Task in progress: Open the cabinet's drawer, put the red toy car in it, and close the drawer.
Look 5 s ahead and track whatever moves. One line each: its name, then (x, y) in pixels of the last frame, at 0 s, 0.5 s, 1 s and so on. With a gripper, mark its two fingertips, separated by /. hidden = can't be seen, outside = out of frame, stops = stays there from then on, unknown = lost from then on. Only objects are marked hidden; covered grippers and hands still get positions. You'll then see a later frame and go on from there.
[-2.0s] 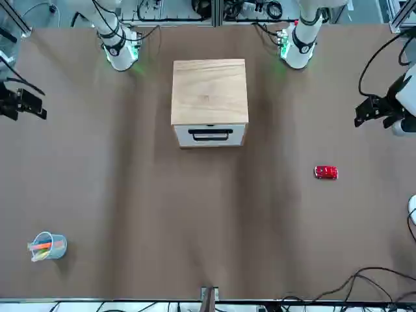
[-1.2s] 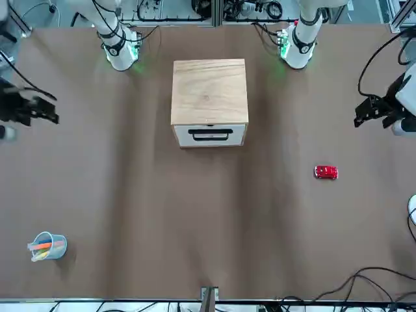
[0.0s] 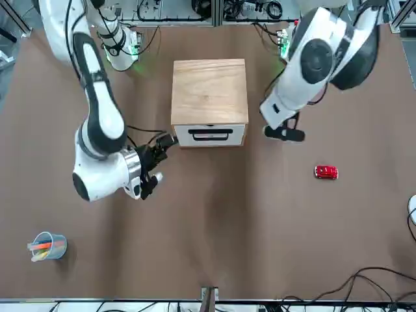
left gripper: (176, 138)/(167, 156) (184, 141)/(179, 161) (192, 142)/(191, 161) (196, 143)/(196, 159) (198, 136)/(199, 150) (201, 134)/(200, 148) (201, 129)/(201, 142) (203, 127)/(203, 140) (203, 127)/(203, 139) (203, 129)/(204, 138) (203, 131)/(205, 136)
right gripper: (266, 127)/(269, 132) (241, 128)/(244, 133) (233, 120)/(235, 125) (231, 114)/(233, 120) stops

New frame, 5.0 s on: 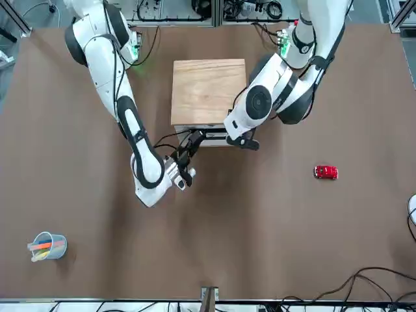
white-fronted drawer with black handle: (210, 135) (210, 135) (210, 135) (210, 136) (210, 139) (210, 142) (210, 144) (210, 146) stops
left gripper: (203, 131)/(205, 136) (203, 132)/(205, 136) (203, 132)/(205, 136) (203, 136)/(205, 140) (203, 147)/(205, 151) (204, 154)/(206, 158) (205, 158)/(207, 163) (207, 163)/(207, 168) (206, 169)/(206, 176) (203, 175)/(200, 187) (157, 177)/(148, 190)
right gripper: (231, 114)/(233, 120) (231, 114)/(233, 120) (231, 114)/(233, 120) (231, 114)/(233, 120) (231, 114)/(233, 120) (231, 114)/(233, 120) (231, 114)/(233, 120) (231, 114)/(233, 120) (232, 116)/(234, 121) (237, 120)/(239, 125) (264, 142)/(267, 147)

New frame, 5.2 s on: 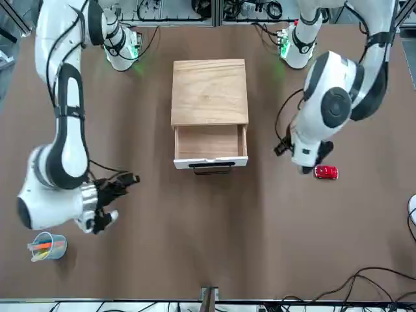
red toy car: (326, 172) (326, 172) (326, 172) (326, 172) (326, 172) (327, 173) (320, 175) (288, 169) (250, 153) (233, 139) (222, 137)
left gripper: (138, 178)/(127, 192) (109, 170)/(107, 176) (91, 175)/(92, 180) (77, 171)/(77, 176) (63, 164)/(62, 170) (60, 150)/(58, 156) (56, 135)/(54, 142) (52, 131)/(50, 138) (53, 131)/(52, 138) (58, 132)/(57, 139) (63, 135)/(62, 142)
right gripper: (275, 150)/(279, 155) (317, 164)/(321, 176) (335, 166)/(338, 180) (335, 166)/(338, 182) (331, 166)/(335, 184) (330, 167)/(334, 183) (322, 168)/(327, 185) (291, 162)/(295, 179) (252, 146)/(254, 162) (235, 133)/(236, 149) (224, 130)/(224, 147)

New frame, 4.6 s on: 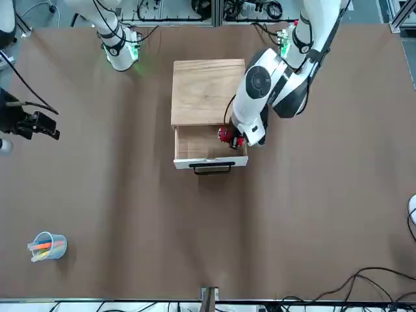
white-fronted drawer with black handle: (211, 148) (211, 148) (211, 148) (211, 148) (211, 148) (211, 148) (211, 148) (211, 148) (210, 147) (209, 142) (210, 137)
red toy car: (231, 137) (220, 136) (219, 141) (217, 145) (217, 144) (217, 144) (217, 144) (217, 144) (216, 142) (216, 134) hidden
left gripper: (59, 133)/(58, 139) (64, 136)/(63, 142) (102, 152)/(102, 159) (141, 168)/(142, 175) (159, 176)/(159, 181) (175, 179)/(175, 183) (187, 177)/(187, 181) (191, 166)/(191, 170) (190, 161)/(190, 164) (191, 151)/(191, 155) (191, 137)/(192, 141)
right gripper: (233, 131)/(233, 147) (222, 130)/(222, 147) (220, 134)/(219, 151) (218, 138)/(216, 155) (234, 135)/(232, 155) (262, 135)/(259, 153) (301, 134)/(298, 149) (332, 123)/(331, 136) (345, 119)/(346, 130) (348, 115)/(348, 127) (346, 115)/(346, 126)

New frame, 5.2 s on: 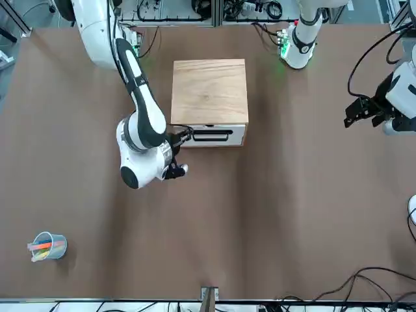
left gripper: (191, 131)/(192, 135) (189, 131)/(190, 135) (169, 145)/(170, 150) (130, 176)/(130, 181) (99, 189)/(99, 194) (57, 185)/(55, 192) (45, 154)/(44, 160) (50, 132)/(49, 138) (48, 134)/(47, 141) stops

